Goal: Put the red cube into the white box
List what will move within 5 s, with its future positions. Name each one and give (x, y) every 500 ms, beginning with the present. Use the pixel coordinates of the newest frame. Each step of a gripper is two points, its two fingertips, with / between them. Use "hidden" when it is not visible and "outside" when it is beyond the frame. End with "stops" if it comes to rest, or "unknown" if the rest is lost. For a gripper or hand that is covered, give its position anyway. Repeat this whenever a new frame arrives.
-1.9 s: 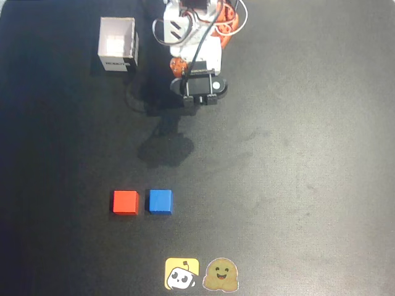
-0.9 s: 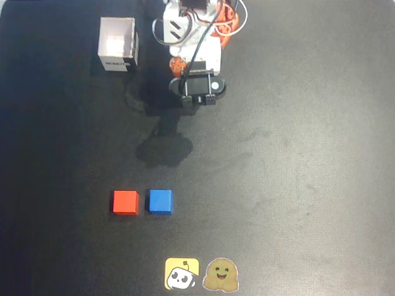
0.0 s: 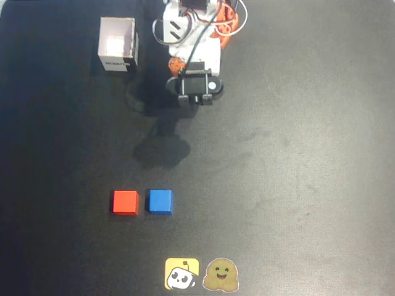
gripper: (196, 106)/(195, 106) (175, 125)/(175, 125) (132, 162)/(132, 162) (119, 189)/(118, 189) (126, 204)/(118, 203) (129, 206)/(109, 204) (132, 210)/(110, 208) (139, 209)/(117, 208) (144, 201)/(122, 200) (139, 196)/(117, 194) (139, 191)/(117, 189)

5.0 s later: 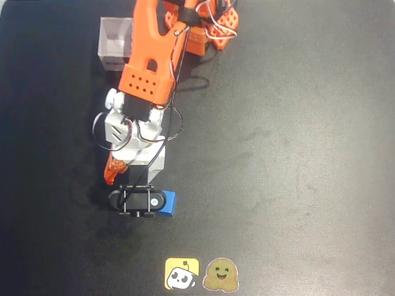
red cube: (127, 203) (127, 203) (127, 203) (127, 203) (128, 202) (128, 202) (120, 190) (105, 153) (99, 125) hidden hidden
gripper: (139, 191)/(117, 189) (140, 185)/(119, 183) (145, 196)/(122, 194) (142, 204)/(119, 202) (141, 210)/(118, 208) (138, 209)/(125, 207) (132, 196)/(118, 194) (111, 161)/(97, 158) (105, 111)/(92, 106) (107, 74)/(95, 67) (109, 55)/(96, 48)

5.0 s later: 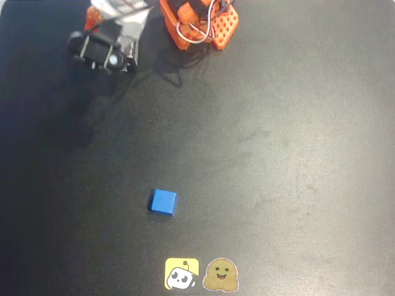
gripper: (109, 55)/(96, 48) (116, 44)/(104, 37) (116, 35)/(105, 26) (119, 34)/(108, 24) (117, 33)/(107, 24) (116, 36)/(103, 24) (110, 37)/(110, 37) (116, 83)/(115, 83) (167, 125)/(166, 124) (193, 116)/(193, 116) (194, 102)/(194, 102)

